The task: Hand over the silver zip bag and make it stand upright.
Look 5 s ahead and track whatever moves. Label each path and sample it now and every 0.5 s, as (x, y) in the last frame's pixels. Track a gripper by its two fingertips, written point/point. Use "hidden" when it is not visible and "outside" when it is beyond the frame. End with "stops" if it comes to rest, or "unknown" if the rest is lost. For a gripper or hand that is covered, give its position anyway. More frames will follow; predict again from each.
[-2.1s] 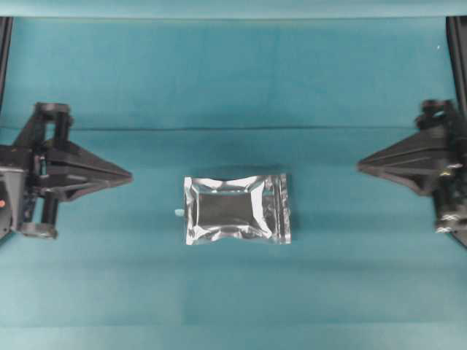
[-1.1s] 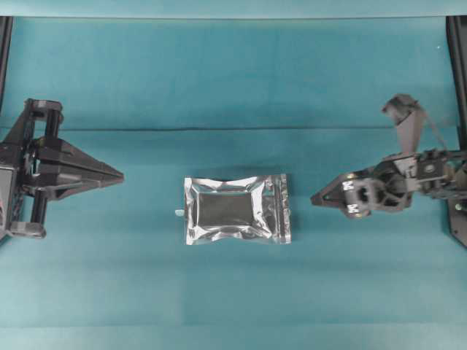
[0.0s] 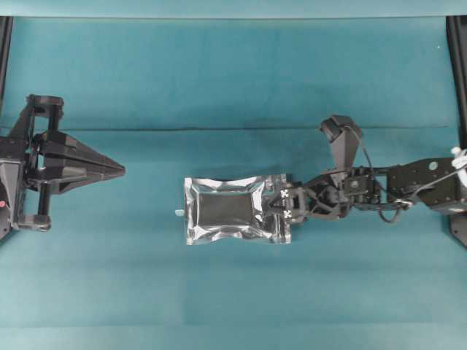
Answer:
silver zip bag: (237, 209) (237, 209) (237, 209) (238, 208) (245, 202) (251, 189) (249, 190) (242, 194) (239, 194) (238, 192) (237, 190)
robot's left gripper: (128, 169)/(128, 169) (127, 170)/(127, 170) (127, 169)/(127, 170) (127, 169)/(127, 169) (121, 167)/(121, 168) (113, 163)/(113, 163) (112, 162)/(112, 163) (112, 163)/(112, 164) (113, 164)/(113, 164) (114, 164)/(114, 165) (119, 152)/(117, 186)
robot's right gripper: (261, 205)/(288, 201) (254, 205)/(280, 202) (271, 205)/(277, 205) (273, 205)/(273, 205) (275, 188)/(276, 188) (267, 174)/(268, 173) (248, 176)/(248, 175) (236, 178)/(236, 177) (236, 182)/(235, 181) (234, 186)/(234, 185) (233, 190)/(233, 189)

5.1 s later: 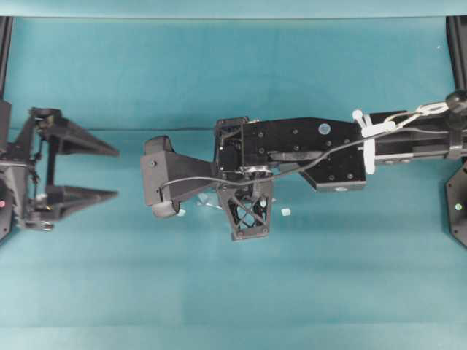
robot's left gripper: (122, 148)/(120, 196) (145, 160)/(144, 203) (175, 168)/(177, 208) (204, 171)/(207, 210) (218, 176)/(221, 215) (232, 173)/(237, 210) (236, 182)/(239, 203) (236, 184)/(238, 201) (235, 185)/(237, 201) (233, 186)/(235, 200) (229, 187)/(231, 201)
robot's right gripper: (233, 190)/(232, 189) (231, 191)/(230, 190) (228, 192)/(228, 191) (231, 190)/(231, 189) (231, 189)/(231, 188) (231, 189)/(231, 188) (231, 189)/(230, 188) (231, 188)/(230, 186) (236, 205)/(232, 174) (238, 210)/(234, 159) (263, 214)/(264, 160)

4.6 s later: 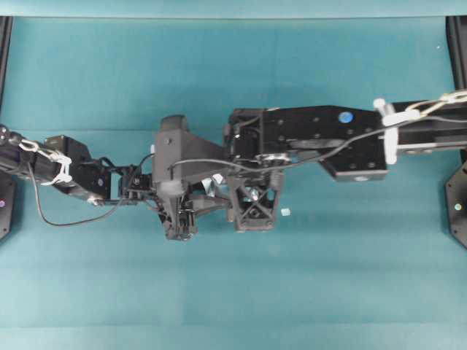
robot's left gripper: (232, 187)/(234, 200) (229, 188)/(230, 201) (230, 189)/(231, 202) (230, 192)/(231, 205) (231, 194)/(232, 208) (233, 198)/(234, 211) stops
robot's right gripper: (239, 209)/(237, 157) (271, 216)/(273, 163) (299, 228)/(302, 172) (323, 225)/(323, 168) (337, 224)/(335, 167) (345, 222)/(342, 166) (346, 223)/(343, 166) (347, 223)/(344, 167) (347, 223)/(344, 167) (337, 208)/(337, 156) (339, 203)/(340, 151)

